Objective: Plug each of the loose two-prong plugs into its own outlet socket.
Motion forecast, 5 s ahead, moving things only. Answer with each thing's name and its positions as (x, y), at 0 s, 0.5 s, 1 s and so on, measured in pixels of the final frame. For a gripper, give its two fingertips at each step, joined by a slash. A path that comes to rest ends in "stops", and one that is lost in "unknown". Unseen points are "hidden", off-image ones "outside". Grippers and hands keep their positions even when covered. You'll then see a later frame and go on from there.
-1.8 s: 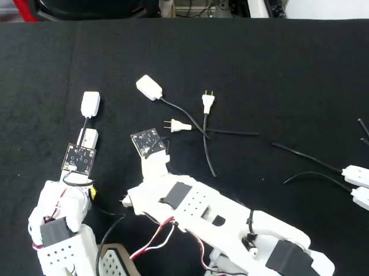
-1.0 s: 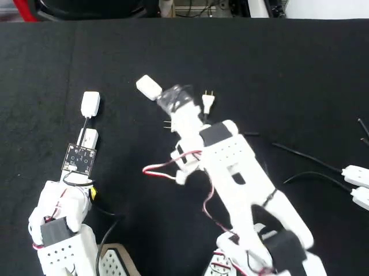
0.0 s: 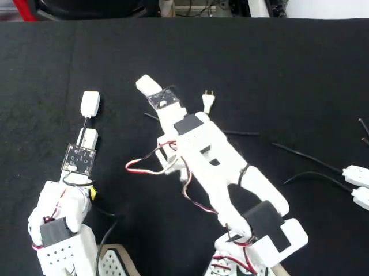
white two-prong plug with black cord: (184, 174) (184, 174) (184, 175) (184, 175) (184, 175) (185, 175) (183, 174) (177, 172) (154, 180) (152, 178) (155, 174)
left gripper: (82, 189)/(95, 190) (83, 189)/(95, 190) (83, 189)/(95, 190) (83, 189)/(95, 190) (83, 189)/(95, 190) (83, 189)/(95, 190) (83, 189)/(95, 190) (83, 185)/(97, 186) (81, 166)/(106, 166) (78, 161)/(106, 160) (74, 159)/(104, 159)
right gripper: (180, 175)/(189, 172) (178, 175)/(190, 171) (175, 173)/(192, 170) (174, 166)/(192, 165) (176, 166)/(191, 165) (179, 167)/(189, 165) (179, 167)/(188, 164) (172, 167)/(181, 164) (150, 186)/(157, 180) (147, 188)/(154, 181) (148, 186)/(156, 178)

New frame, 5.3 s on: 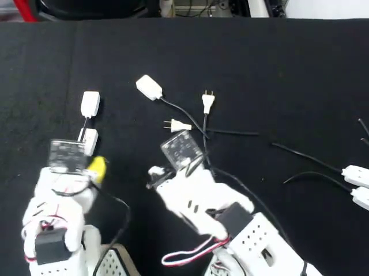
left gripper: (72, 158)/(102, 158) (65, 156)/(92, 159) (68, 120)/(95, 125) (77, 107)/(105, 111) (81, 102)/(109, 106) (79, 103)/(104, 108) (80, 104)/(97, 108) (89, 112)/(106, 117) (114, 144)/(130, 152) (134, 160)/(147, 171) (153, 171)/(163, 186)
right gripper: (149, 185)/(157, 177) (206, 164)/(214, 161) (220, 150)/(228, 147) (219, 149)/(227, 146) (219, 148)/(227, 146) (219, 148)/(227, 146) (219, 148)/(227, 146) (221, 148)/(229, 146) (227, 146)/(236, 144) (237, 143)/(245, 141) (247, 139)/(255, 139)

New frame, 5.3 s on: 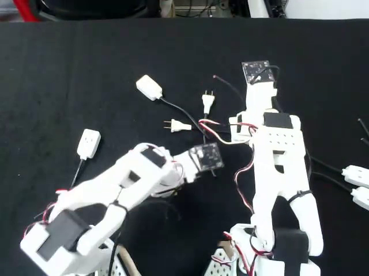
white two-prong plug with black cord: hidden hidden hidden hidden hidden hidden hidden hidden (176, 160) (148, 175) (149, 180)
white outlet socket with black cord: (164, 185) (170, 177) (170, 175) (170, 175) (170, 175) (170, 175) (170, 175) (170, 175) (170, 175) hidden hidden
left gripper: (164, 178)/(173, 194) (167, 168)/(180, 190) (140, 161)/(163, 177) (97, 171)/(123, 178) (80, 182)/(105, 186) (79, 185)/(103, 190) (79, 185)/(103, 190) (79, 186)/(103, 190) (78, 181)/(104, 184) (77, 161)/(117, 159) (106, 159)/(145, 167)
right gripper: (253, 137)/(261, 137) (253, 137)/(261, 137) (250, 139)/(258, 138) (220, 158)/(228, 156) (198, 172)/(206, 168) (191, 175)/(198, 171) (187, 173)/(195, 169) (184, 169)/(191, 166) (173, 167)/(181, 164) (142, 181)/(151, 176) (145, 189)/(153, 183)

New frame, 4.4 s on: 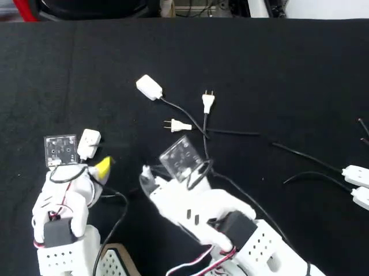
white two-prong plug with black cord: (148, 173) (148, 181) (153, 177) (164, 165) (182, 160) hidden hidden hidden hidden hidden hidden
left gripper: (70, 161)/(110, 157) (105, 159)/(145, 166) (108, 158)/(148, 168) (78, 162)/(119, 164) (63, 177)/(90, 176) (62, 178)/(89, 177) (64, 179)/(90, 178) stops
right gripper: (142, 179)/(150, 174) (144, 189)/(152, 183) (149, 186)/(157, 179) (158, 170)/(167, 165) (181, 168)/(189, 164) (191, 174)/(198, 170) (190, 174)/(197, 170) (192, 174)/(199, 170) (192, 174)/(199, 170) (189, 174)/(197, 170) (210, 181)/(217, 178)

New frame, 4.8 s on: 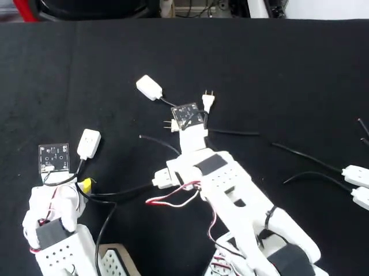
white outlet socket with black cord: (168, 177) hidden hidden hidden hidden hidden hidden (360, 218) stops
right gripper: (186, 175)/(194, 171) (245, 191)/(253, 189) (304, 207)/(312, 208) (347, 217)/(354, 220) outside outside outside outside outside (197, 125)/(212, 134) (186, 123)/(197, 133)

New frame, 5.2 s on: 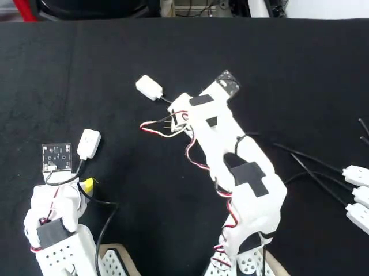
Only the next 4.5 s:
white two-prong plug with black cord: (179, 125) (181, 139) (183, 152) (189, 162) (190, 165) (190, 166) (191, 165) (189, 165) (188, 164) (186, 165)
right gripper: (180, 122)/(190, 133) (181, 133)/(190, 140) (183, 145)/(191, 148) (185, 156)/(194, 156) (181, 159)/(196, 159) (180, 166)/(196, 163) (182, 164)/(197, 162) (180, 161)/(195, 159) (179, 159)/(193, 157) (179, 159)/(191, 157)

